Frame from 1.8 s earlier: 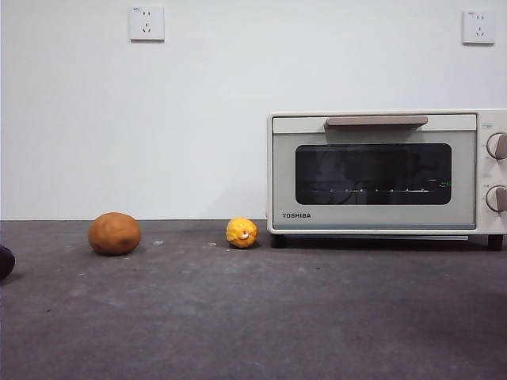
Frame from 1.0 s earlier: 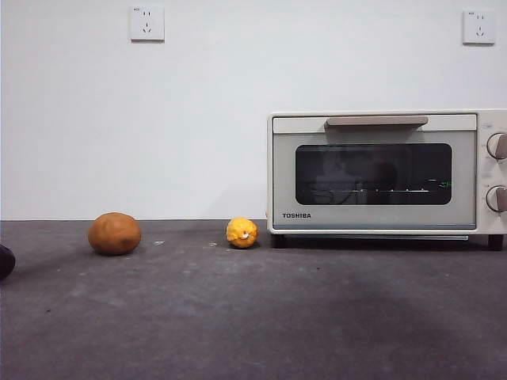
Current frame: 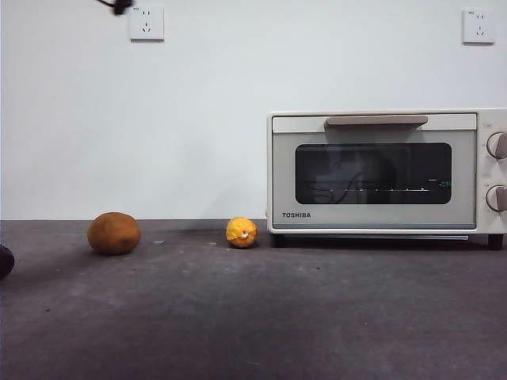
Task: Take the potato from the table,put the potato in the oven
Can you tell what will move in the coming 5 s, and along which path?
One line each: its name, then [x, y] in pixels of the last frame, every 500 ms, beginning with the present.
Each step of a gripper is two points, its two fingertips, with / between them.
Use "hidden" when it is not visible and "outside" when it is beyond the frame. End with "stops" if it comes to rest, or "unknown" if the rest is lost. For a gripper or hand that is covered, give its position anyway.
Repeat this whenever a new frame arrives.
oven door with glass window: [374, 170] [374, 170] [374, 170] [374, 170] [374, 170] [374, 170] [374, 170] [376, 171] [380, 173] [385, 186] [389, 204]
left gripper: outside [276, 20]/[278, 17] [319, 60]/[321, 57] [346, 88]/[349, 85] [355, 107]/[358, 105] [357, 117]/[360, 115] [356, 118]/[359, 115] [359, 119]/[363, 117] [371, 125]/[375, 122] [392, 163]/[396, 160] [395, 215]/[400, 213]

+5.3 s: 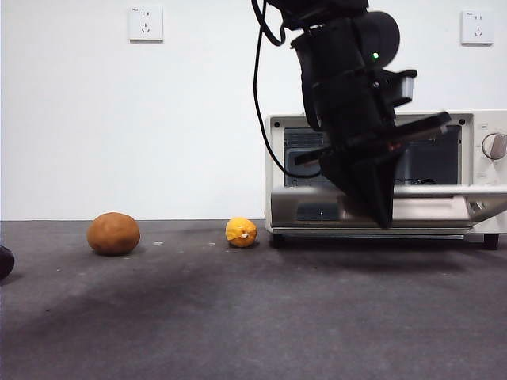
brown potato: [115, 234] [115, 234] [115, 234] [115, 234] [115, 234] [115, 234] [115, 234] [115, 234] [113, 234] [110, 235] [126, 156]
oven door with glass window: [390, 209] [393, 235] stops
left gripper: [385, 229]/[390, 227] [359, 233]/[364, 232] [364, 183]/[369, 181] outside outside outside outside outside outside outside outside
right gripper: outside outside outside outside outside outside outside [61, 132]/[129, 145] [68, 219]/[134, 214] [82, 250]/[141, 238] outside

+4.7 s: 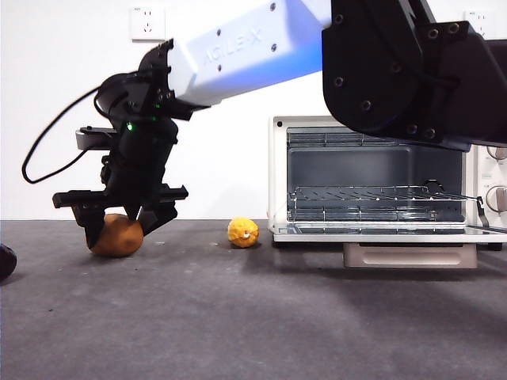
brown potato: [116, 235] [132, 105] [144, 2] hidden [412, 53] [405, 139] [390, 157] [381, 170] [375, 176] stops
right gripper: [90, 249]/[139, 237] outside outside outside outside [372, 154]/[440, 141] [361, 166]/[416, 162] [354, 178]/[405, 175] [347, 182]/[402, 180] [351, 143]/[419, 143] [374, 50]/[452, 52]

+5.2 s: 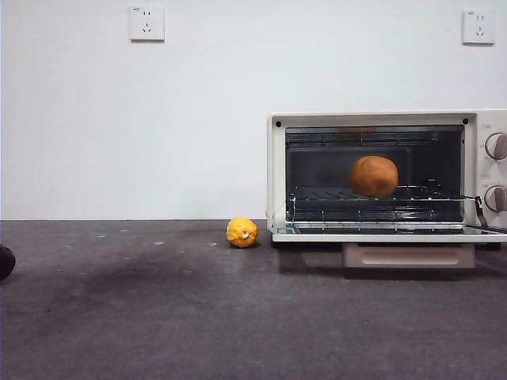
brown potato: [374, 176] [374, 176] [374, 176] [374, 176] [374, 176] [374, 176] [374, 176] [374, 176] [372, 172] [370, 165] [366, 164]
oven door with glass window: [393, 235] [393, 235] [393, 235] [393, 235] [393, 235] [393, 235] [393, 235] [393, 234] [392, 222] [388, 193] [384, 179]
left gripper: outside [221, 91]/[223, 87] [226, 178]/[229, 174] [239, 209]/[242, 205] [257, 238]/[261, 234] [259, 260]/[262, 256] [270, 265]/[273, 261] [283, 261]/[286, 257] [288, 247]/[292, 242] [301, 208]/[303, 203] [306, 179]/[308, 174]

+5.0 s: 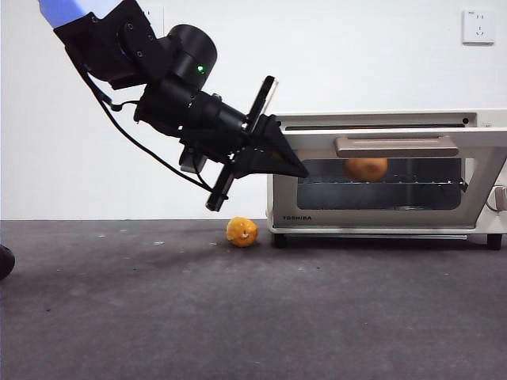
brown potato: [366, 164] [364, 165] [359, 169] [355, 171] stops
oven door with glass window: [384, 178] [382, 176] [374, 170] stops
left gripper: [306, 178]/[308, 173] [293, 168]/[296, 164] [291, 137]/[294, 133] [295, 130]/[298, 126] [288, 48]/[291, 45] outside outside outside outside outside outside

